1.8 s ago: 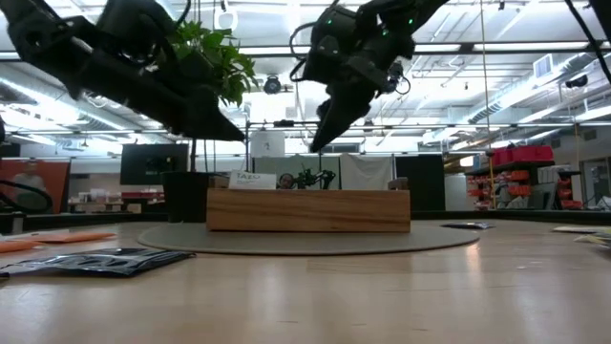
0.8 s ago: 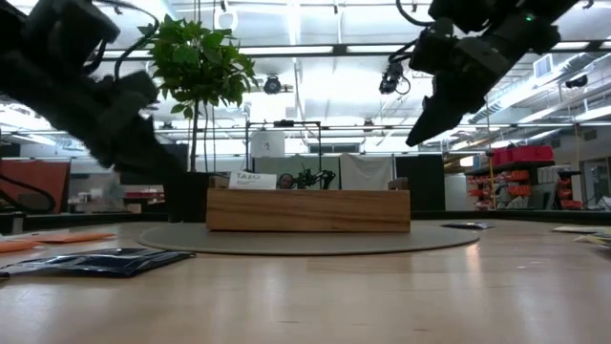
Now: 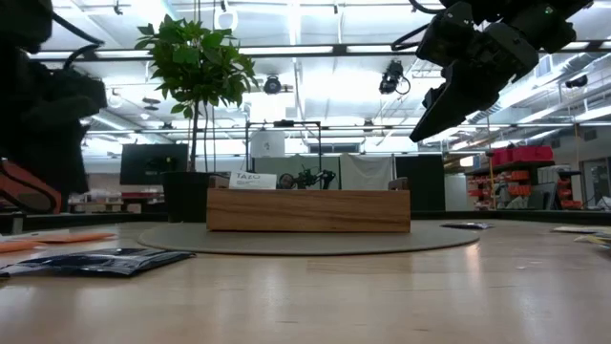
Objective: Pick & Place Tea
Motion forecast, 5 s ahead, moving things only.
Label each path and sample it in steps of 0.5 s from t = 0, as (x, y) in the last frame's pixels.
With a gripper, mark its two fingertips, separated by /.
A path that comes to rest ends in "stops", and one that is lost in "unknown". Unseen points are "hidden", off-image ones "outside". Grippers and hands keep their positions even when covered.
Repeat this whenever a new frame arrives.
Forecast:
orange and white tea packet: (67, 237) (67, 237) (67, 237) (74, 229) (83, 220) (92, 210) (142, 146) (205, 89) (247, 56) (269, 32) (281, 14)
robot's left gripper: (64, 192)/(79, 192) (58, 199)/(75, 193) (47, 224)/(64, 224) (50, 234)/(68, 233) (64, 237)/(67, 238) (93, 212)/(93, 212) (158, 124)/(158, 124) (212, 74)/(212, 74) (268, 11)/(268, 11) (277, 28)/(277, 28) outside
robot's right gripper: (421, 130)/(412, 139) (414, 123)/(405, 131) (415, 123)/(405, 131) (415, 123)/(405, 131) (415, 123)/(405, 131) (408, 116)/(399, 124) (387, 86)/(378, 95) (356, 62)/(350, 71) (330, 70)/(323, 82) (310, 85)/(303, 97) (309, 45)/(296, 58)

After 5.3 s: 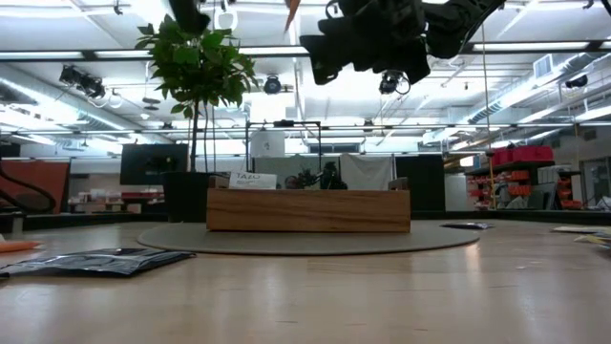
orange and white tea packet: (293, 4) hidden hidden (309, 3) (309, 4) (293, 2) hidden (279, 3) hidden (278, 5) (293, 17)
robot's right gripper: (321, 26)/(302, 40) (334, 0)/(311, 14) (319, 16)/(297, 29) outside/(310, 1) outside outside/(316, 1) outside/(290, 3) outside/(285, 11) outside (307, 18)/(281, 39) (319, 9)/(289, 29)

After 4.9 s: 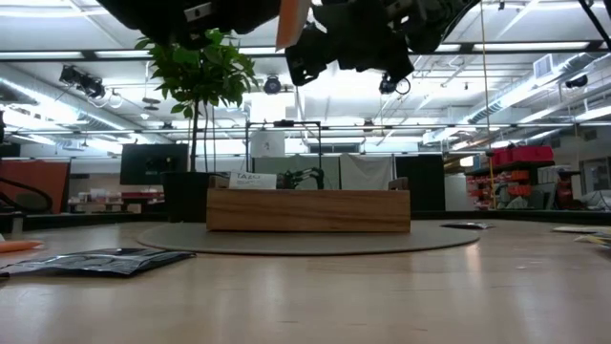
orange and white tea packet: (293, 17) (295, 18) (291, 21) (292, 39) (275, 77) (264, 97) (259, 119) (247, 140) (249, 146) (248, 156) (247, 164)
robot's left gripper: outside outside outside (316, 23)/(312, 26) (293, 28)/(289, 36) (264, 16)/(262, 26) (226, 55)/(222, 66) (201, 85)/(196, 95) (193, 82)/(187, 93) stops
robot's right gripper: (318, 11)/(288, 31) (318, 13)/(295, 28) (309, 20)/(308, 21) (305, 46)/(305, 46) (291, 89)/(291, 89) (282, 95)/(282, 95) (275, 115)/(275, 115) (260, 132)/(260, 132) (265, 138)/(265, 138) (269, 156)/(269, 156) (263, 152)/(263, 152)

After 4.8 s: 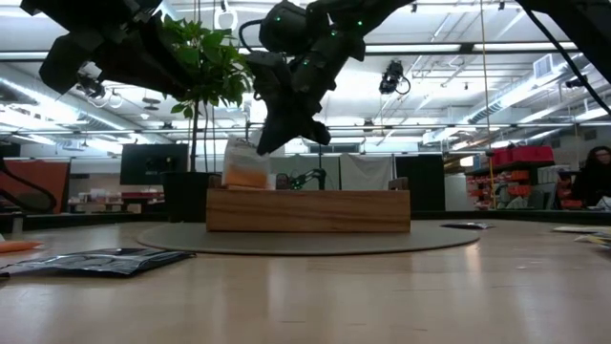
orange and white tea packet: (246, 163) (247, 164) (248, 179) (252, 196) stops
robot's left gripper: (192, 81)/(185, 92) (192, 81)/(185, 92) (191, 83)/(184, 93) (190, 84)/(183, 95) (190, 84)/(183, 95) (168, 104)/(160, 113) (87, 135)/(80, 137) outside outside outside outside
robot's right gripper: (262, 152)/(262, 152) (264, 153)/(264, 153) (262, 166)/(262, 166) (260, 167)/(266, 171) (265, 155)/(275, 162) (293, 113)/(298, 116) (335, 112)/(337, 116) (348, 133)/(348, 136) (344, 129)/(343, 132) stops

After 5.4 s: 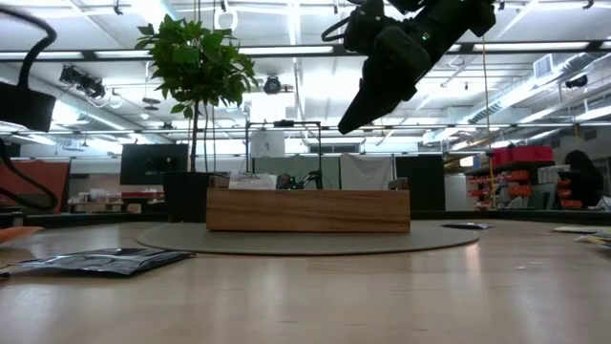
orange and white tea packet: (11, 234) (60, 166) (160, 75) (190, 43) (241, 70) (283, 77) (306, 56) (312, 46) (317, 37) (316, 44) (294, 73)
robot's left gripper: outside (47, 167)/(47, 167) (158, 70)/(158, 70) (175, 46)/(175, 46) (216, 95)/(216, 95) (277, 98)/(277, 98) (302, 69)/(302, 69) (310, 60)/(310, 60) (314, 52)/(314, 52) (313, 53)/(313, 54) (262, 67)/(261, 75)
robot's right gripper: (342, 128)/(342, 131) (342, 128)/(341, 130) (318, 93)/(314, 95) (290, 20)/(284, 19) (283, 24)/(275, 25) (343, 63)/(325, 63) (348, 51)/(322, 47) (348, 23)/(317, 17) (346, 20)/(330, 17) (332, 24)/(332, 24) (318, 57)/(318, 57)

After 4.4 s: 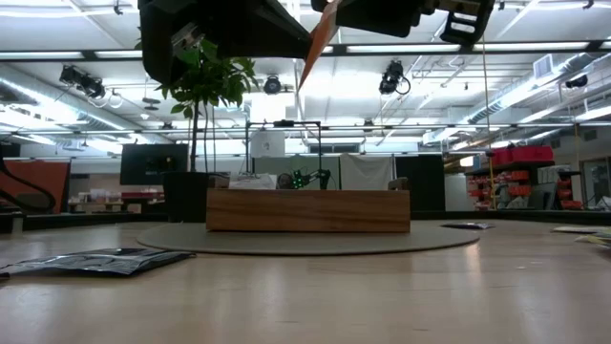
orange and white tea packet: (320, 38) (298, 67) (281, 95) (270, 123) (264, 142) (267, 158) (259, 173) (248, 188) stops
robot's left gripper: (314, 51)/(314, 52) (274, 72)/(272, 80) (226, 43)/(225, 51) (194, 21)/(193, 29) (190, 20)/(190, 27) (190, 23)/(190, 30) (190, 26)/(189, 33) (190, 26)/(189, 33) (190, 26)/(189, 33) (170, 80)/(166, 86) (129, 142)/(125, 147)
robot's right gripper: (336, 17)/(336, 17) (321, 52)/(321, 52) (294, 52)/(294, 52) (282, 99)/(282, 99) (275, 118)/(275, 118) (277, 131)/(277, 131) (279, 145)/(278, 145) (269, 138)/(268, 140) (298, 109)/(293, 115) (337, 86)/(336, 87) (394, 90)/(394, 90)

